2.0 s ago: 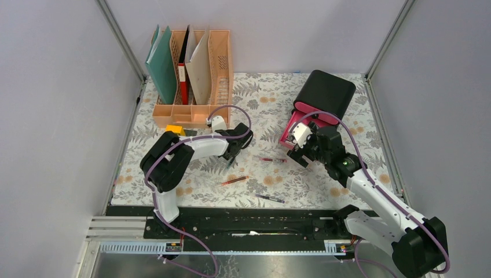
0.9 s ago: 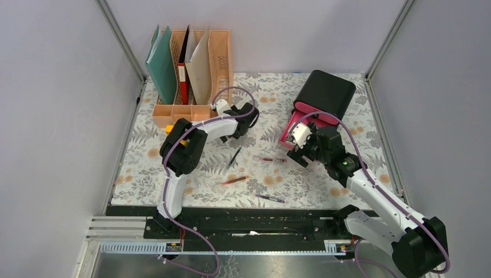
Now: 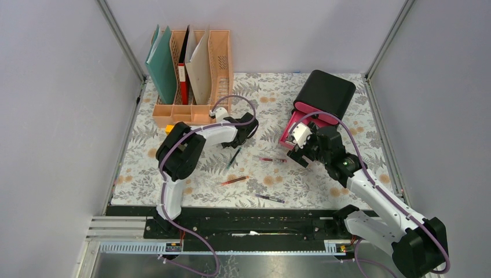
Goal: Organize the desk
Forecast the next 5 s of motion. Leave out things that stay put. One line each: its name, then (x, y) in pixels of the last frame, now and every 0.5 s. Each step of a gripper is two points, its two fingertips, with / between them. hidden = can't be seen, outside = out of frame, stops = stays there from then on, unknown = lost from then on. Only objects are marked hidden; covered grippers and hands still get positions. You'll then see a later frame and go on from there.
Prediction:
white marker: hidden hidden hidden hidden (265, 156) (274, 156) (280, 158) (287, 155) (295, 148) (304, 142) (308, 139)
robot's left gripper: (220, 141)/(224, 138) (215, 152)/(216, 151) (222, 151)/(224, 150) (244, 156)/(245, 156) (263, 160)/(265, 161) (273, 161)/(274, 162) (280, 163)/(281, 163) (272, 159)/(287, 169) (251, 161)/(268, 170) (244, 162)/(261, 171) (242, 163)/(259, 171)
robot's right gripper: (296, 153)/(309, 134) (295, 153)/(309, 134) (290, 159)/(301, 139) (283, 167)/(289, 146) (278, 159)/(285, 145) (277, 156)/(284, 144) (278, 152)/(280, 148) (280, 153)/(280, 152) (295, 133)/(296, 131) (306, 125)/(307, 123) (296, 132)/(309, 116)

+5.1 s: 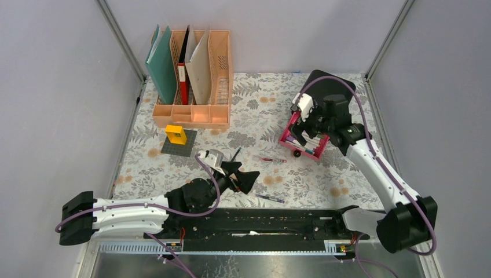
white marker: (308, 138) (308, 136) (308, 134) (308, 134) (308, 134) (310, 130) (313, 124) (316, 120) hidden hidden hidden
pink drawer with markers: (305, 137) (305, 137) (305, 137) (305, 137) (305, 137) (307, 132) (311, 126) (314, 120) stops
robot's right gripper: (291, 134)/(303, 116) (285, 165)/(289, 143) (292, 172)/(292, 153) (295, 166)/(295, 166) (300, 168)/(300, 168) (303, 156)/(303, 156) (306, 144)/(306, 141) (314, 127)/(314, 126) (318, 124)/(319, 122) (321, 122)/(321, 122) (322, 124)/(322, 124)

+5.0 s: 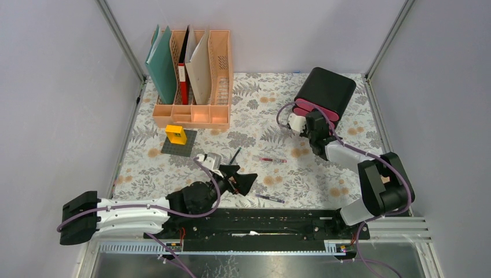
pink drawer with black knob: hidden (311, 124) (311, 124) (311, 124) (311, 124) (311, 124) (308, 130) (305, 136) stops
robot's left gripper: (240, 166)/(257, 173) (260, 161)/(277, 169) (281, 146)/(295, 148) (300, 137)/(308, 133) (305, 131)/(310, 126) (307, 129)/(310, 126) (301, 137)/(303, 135) (288, 148)/(295, 142) (276, 151)/(286, 147) (247, 155)/(262, 154) (229, 157)/(247, 158)
robot's right gripper: (322, 125)/(322, 124) (307, 127)/(310, 123) (309, 135)/(323, 123) (314, 126)/(333, 116) (314, 127)/(333, 117) (314, 127)/(332, 117) (313, 127)/(332, 117) (312, 129)/(329, 118) (308, 132)/(325, 120) (296, 151)/(309, 132) (284, 174)/(287, 152)

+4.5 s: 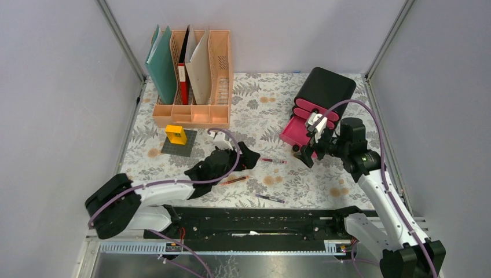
robot's left gripper: (243, 155)/(259, 154) (228, 158)/(246, 158) (220, 162)/(238, 162) (214, 163)/(233, 162) (213, 165)/(231, 164) (213, 166)/(231, 165) (216, 168)/(234, 167) (218, 169)/(237, 169) stops
robot's right gripper: (294, 154)/(306, 135) (282, 177)/(285, 155) (276, 196)/(274, 174) (273, 203)/(270, 190) (269, 192)/(269, 191) (275, 182)/(275, 182) (293, 147)/(293, 147) (301, 139)/(301, 139) (304, 134)/(304, 134) (305, 134)/(305, 134) (302, 139)/(308, 131)

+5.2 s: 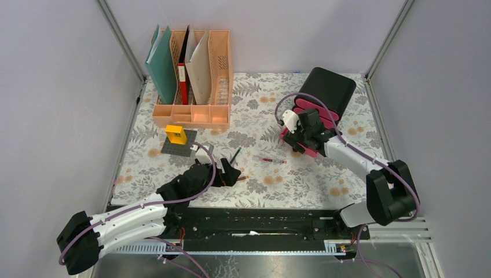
orange pen: (234, 180) hidden hidden (236, 182) (237, 186) (243, 183) (253, 175) (263, 170) (269, 166) (272, 164) (275, 161)
robot's left gripper: (222, 170)/(240, 171) (229, 172)/(248, 175) (235, 176)/(252, 183) (235, 179)/(243, 183) (239, 182)/(240, 182) (245, 178)/(247, 178) (254, 171)/(255, 171) (264, 166)/(264, 167) (269, 161)/(269, 162) (274, 160)/(275, 161) (263, 152)/(273, 162)
robot's right gripper: (299, 144)/(310, 129) (292, 152)/(302, 132) (291, 154)/(300, 134) (291, 155)/(301, 135) (291, 155)/(300, 135) (288, 156)/(296, 135) (281, 174)/(283, 151) (276, 183)/(275, 163) (274, 179)/(272, 163) (272, 171)/(271, 169) (273, 170)/(273, 170)

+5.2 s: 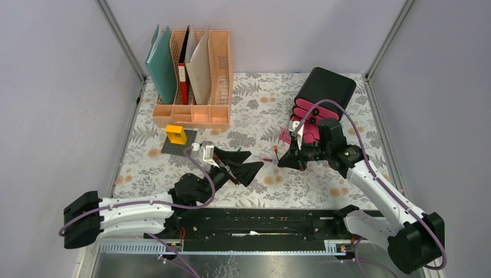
orange pen: (278, 159) (291, 146) hidden hidden hidden hidden hidden hidden hidden hidden hidden
robot's left gripper: (251, 152)/(263, 161) (243, 157)/(258, 165) (242, 158)/(257, 166) (240, 159)/(256, 167) (238, 160)/(253, 167) (238, 160)/(254, 168) (240, 161)/(259, 168) (230, 157)/(251, 161) (227, 159)/(247, 161) (229, 154)/(243, 155) (235, 153)/(237, 153)
robot's right gripper: (278, 163)/(278, 163) (295, 147)/(295, 147) (306, 136)/(306, 136) (307, 134)/(307, 134) (306, 131)/(308, 129) (300, 141)/(313, 128) (291, 149)/(302, 130) (290, 163)/(299, 142) stops

